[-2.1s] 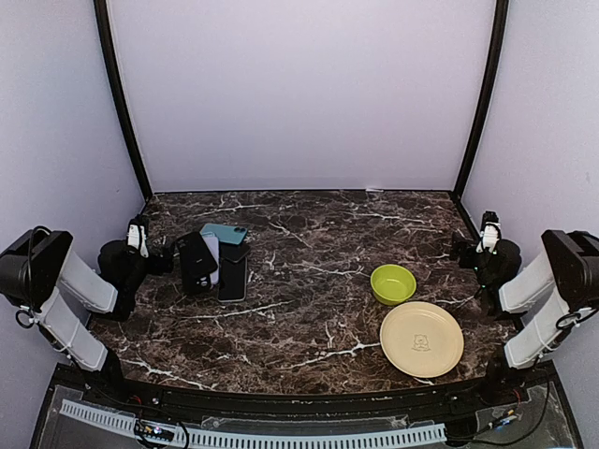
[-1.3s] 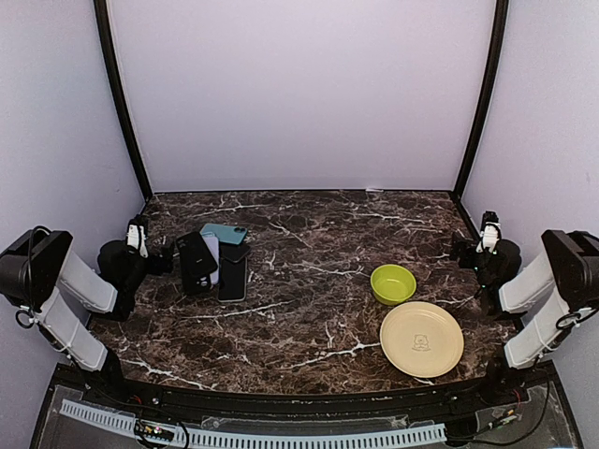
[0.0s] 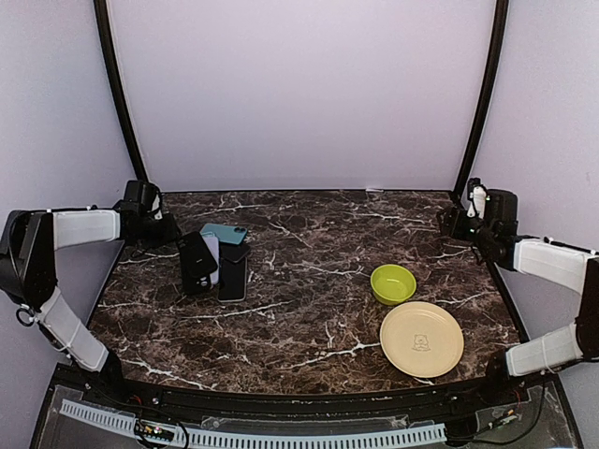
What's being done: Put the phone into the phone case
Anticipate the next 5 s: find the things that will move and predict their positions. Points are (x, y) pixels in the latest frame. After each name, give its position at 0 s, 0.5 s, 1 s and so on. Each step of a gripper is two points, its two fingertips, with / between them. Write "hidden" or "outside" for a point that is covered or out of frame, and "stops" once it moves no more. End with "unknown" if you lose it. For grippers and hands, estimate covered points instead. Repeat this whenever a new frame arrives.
left gripper: (179, 231)/(178, 239) (181, 234)/(179, 244) (183, 237)/(182, 247) (183, 237)/(182, 247) (185, 237)/(183, 247) (185, 238)/(183, 248) (187, 235)/(185, 246) (190, 226)/(190, 238) (203, 224)/(202, 236) (211, 226)/(210, 238) (209, 230)/(208, 239)
right gripper: (440, 215)/(440, 229) (432, 223)/(434, 237) (431, 223)/(434, 237) (431, 223)/(434, 237) (431, 224)/(433, 238) (431, 224)/(433, 238) (431, 222)/(434, 236) (428, 220)/(431, 234) (414, 217)/(420, 232) (406, 220)/(415, 237) (405, 222)/(414, 238)

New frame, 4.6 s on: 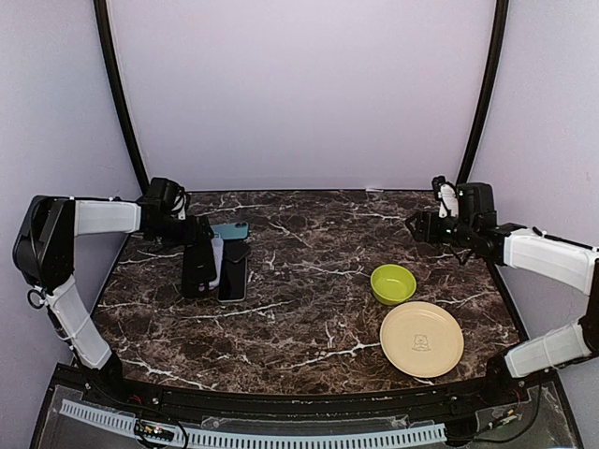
black phone case with ring: (200, 254) (203, 257) (210, 250) (217, 243) (222, 232) (224, 229) (245, 225) (292, 248) (323, 296) (325, 306) (321, 309)
left gripper: (212, 226)/(210, 238) (209, 231)/(208, 239) (211, 223)/(210, 231) (213, 215)/(211, 222) (213, 198)/(209, 205) (214, 191)/(210, 199) (218, 187)/(212, 198) (218, 187)/(208, 204) (210, 198)/(203, 213) stops
right gripper: (405, 221)/(415, 238) (405, 223)/(414, 238) (395, 219)/(406, 236) (385, 215)/(398, 233) (303, 221)/(313, 236) (244, 226)/(247, 235) (254, 215)/(257, 222) (292, 238)/(297, 243) (318, 291)/(327, 292) (315, 300)/(331, 300) (305, 297)/(334, 296)

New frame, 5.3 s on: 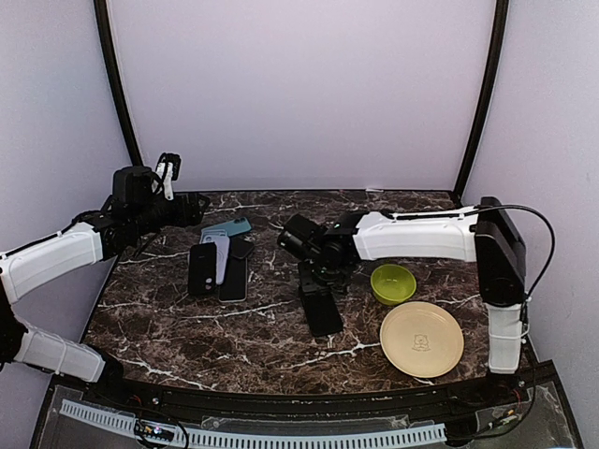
teal phone: (226, 229) (226, 229) (226, 229) (226, 229) (226, 229) (226, 229) (229, 230) (233, 230) (237, 231) (253, 236) (273, 243)
lavender phone case: (214, 260) (214, 260) (214, 260) (214, 260) (214, 260) (214, 260) (215, 260) (215, 261) (215, 261) (220, 264) (225, 267)
light blue phone case: (212, 254) (212, 254) (212, 254) (212, 254) (212, 254) (212, 254) (213, 254) (214, 254) (215, 254) (224, 257) (235, 261)
left gripper: (210, 198)/(203, 213) (211, 201)/(204, 216) (211, 201)/(204, 216) (211, 201)/(204, 216) (215, 201)/(208, 214) (219, 201)/(213, 212) (224, 205)/(217, 215) (228, 212)/(222, 220) (232, 218)/(227, 225) (254, 228)/(246, 237) (280, 239)/(270, 251)
right gripper: (304, 293)/(339, 292) (322, 291)/(335, 292) (326, 293)/(338, 295) (325, 298)/(337, 301) (319, 293)/(331, 296) (312, 285)/(324, 288) (302, 269)/(311, 274) (289, 249)/(295, 256) (277, 229)/(278, 237) (287, 228)/(288, 236) (302, 230)/(303, 237)

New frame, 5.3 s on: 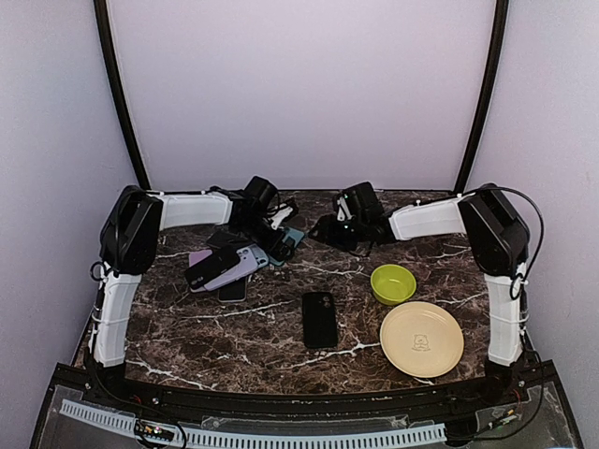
teal phone: (284, 246) (284, 245) (284, 244) (285, 244) (285, 247) (282, 226) (296, 190) (303, 192) (312, 199) (329, 207) (346, 215)
left gripper: (295, 245)/(283, 259) (298, 241)/(287, 255) (295, 239)/(283, 253) (294, 241)/(282, 254) (293, 245)/(282, 259) (288, 233)/(275, 247) (291, 185)/(294, 211) (297, 184)/(301, 215) (300, 200)/(300, 232) (296, 244)/(285, 267) (292, 288)/(270, 303)
right gripper: (310, 231)/(311, 238) (321, 229)/(324, 238) (324, 229)/(327, 239) (324, 230)/(327, 239) (326, 231)/(330, 240) (329, 218)/(350, 235) (341, 179)/(339, 204) (321, 173)/(319, 204) (308, 176)/(309, 209) (321, 190)/(324, 214) (334, 205)/(339, 219)

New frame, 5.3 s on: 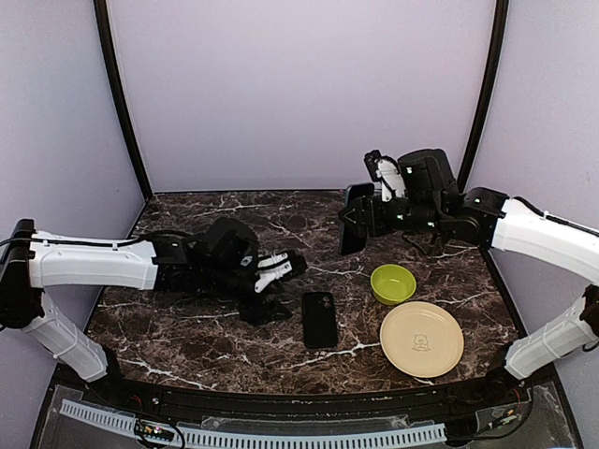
black phone case with ring: (319, 320) (319, 320) (325, 319) (329, 318) stops
teal phone: (356, 219) (363, 222) (369, 227) (368, 244) (336, 288) (329, 309) (330, 314) stops
left gripper: (289, 312)/(262, 322) (294, 343)/(263, 348) (338, 336)/(281, 347) (310, 309)/(278, 318) (268, 236)/(253, 252) (270, 239)/(255, 256) stops
right gripper: (342, 212)/(347, 222) (347, 215)/(355, 225) (352, 220)/(360, 230) (352, 237)/(361, 247) (319, 280)/(334, 286) (310, 299)/(329, 304) (310, 306)/(331, 310) (310, 310)/(332, 312) (311, 314)/(333, 315) stops

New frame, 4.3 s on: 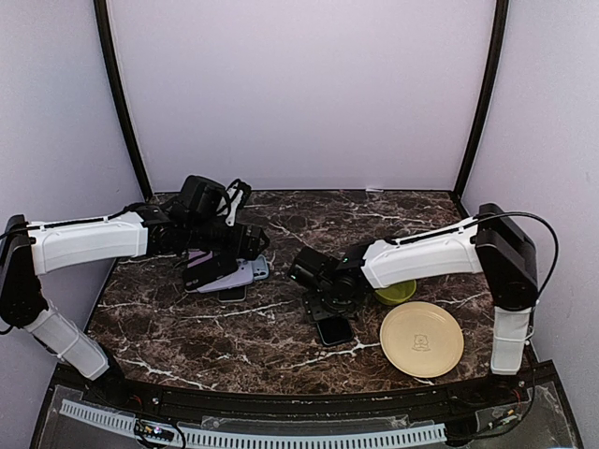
right gripper: (311, 317)/(333, 316) (310, 318)/(332, 314) (309, 319)/(331, 313) (312, 326)/(327, 325) (316, 335)/(328, 335) (326, 306)/(336, 308) (340, 314)/(349, 317) (339, 322)/(348, 324) (323, 328)/(335, 329) (320, 333)/(332, 334) (321, 336)/(333, 336)

